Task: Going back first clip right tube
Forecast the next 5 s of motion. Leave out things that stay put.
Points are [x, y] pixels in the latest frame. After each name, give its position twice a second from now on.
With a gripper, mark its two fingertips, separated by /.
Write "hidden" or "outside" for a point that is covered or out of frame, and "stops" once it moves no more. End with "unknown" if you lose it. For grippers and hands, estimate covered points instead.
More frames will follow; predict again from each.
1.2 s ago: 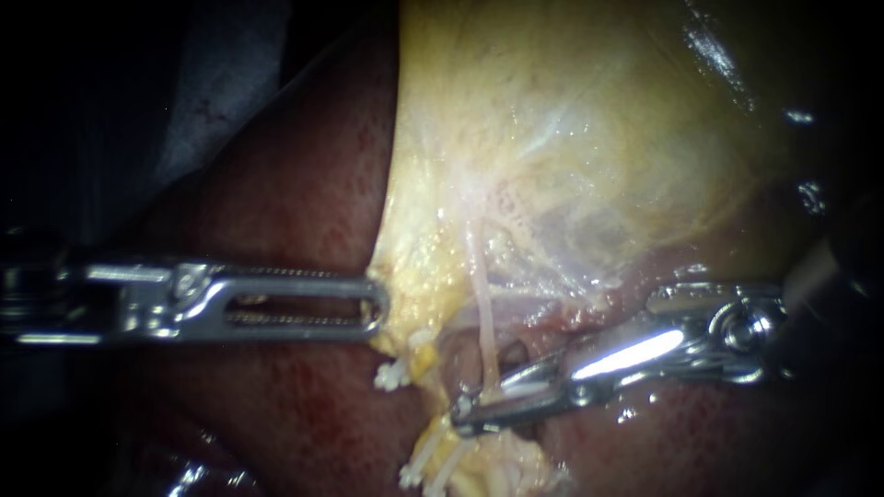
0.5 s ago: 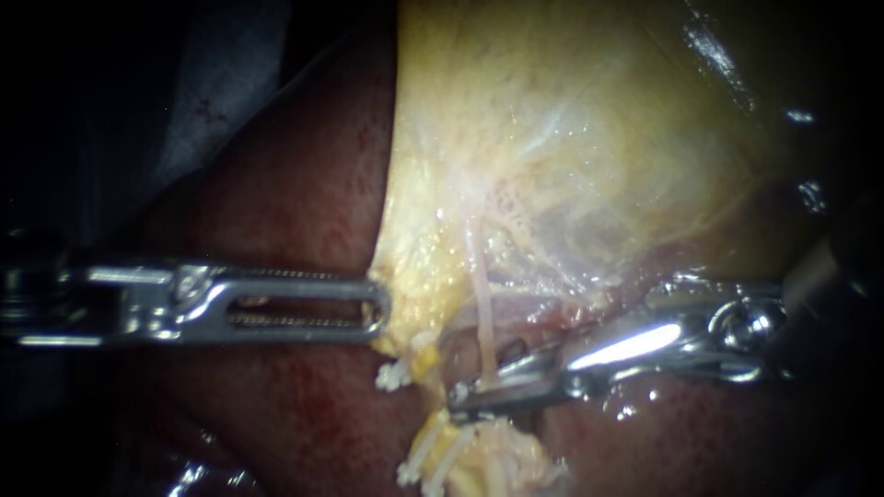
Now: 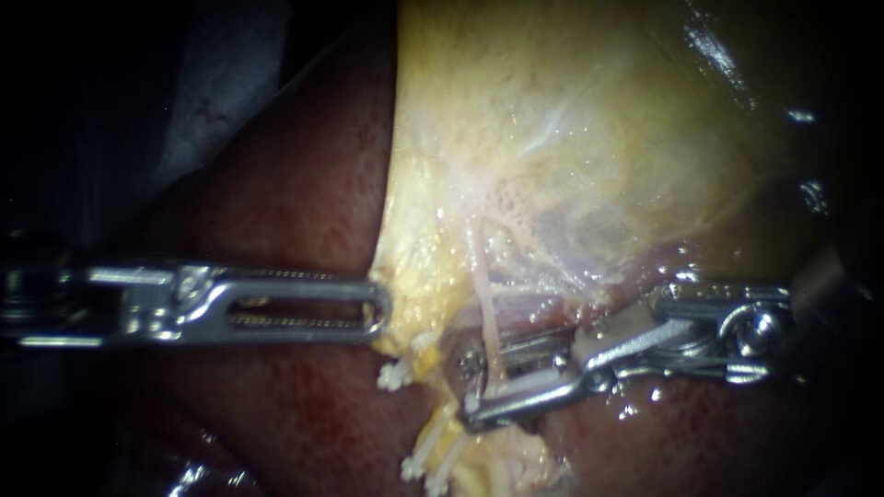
right gripper: [463, 362]/[467, 422] [463, 350]/[468, 428] [472, 344]/[482, 433] [467, 347]/[477, 437] [459, 351]/[467, 440] [460, 352]/[468, 441] [461, 351]/[471, 443] [463, 351]/[474, 445] [496, 350]/[511, 445] [536, 349]/[557, 446] [606, 279]/[628, 376]

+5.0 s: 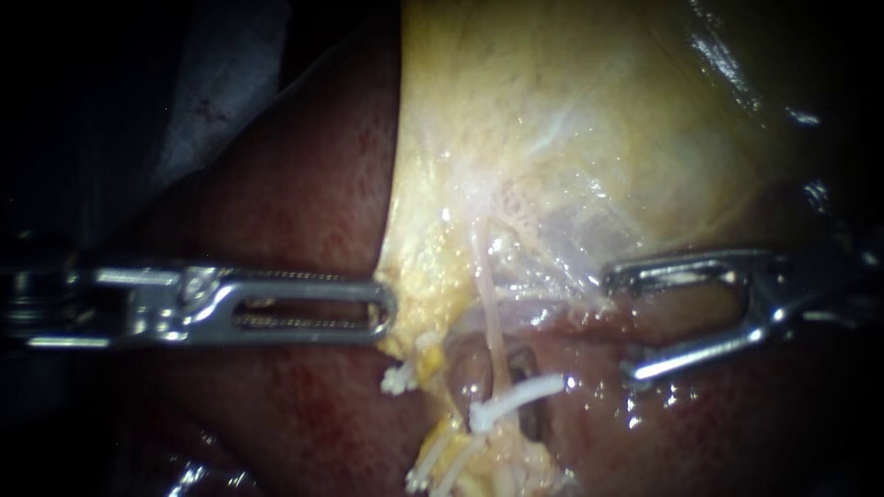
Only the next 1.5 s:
left gripper: [394, 305]/[396, 313] [394, 305]/[396, 313] [417, 322]/[420, 331] [453, 328]/[455, 337]
right gripper: [606, 279]/[628, 376] [601, 214]/[622, 318] stops

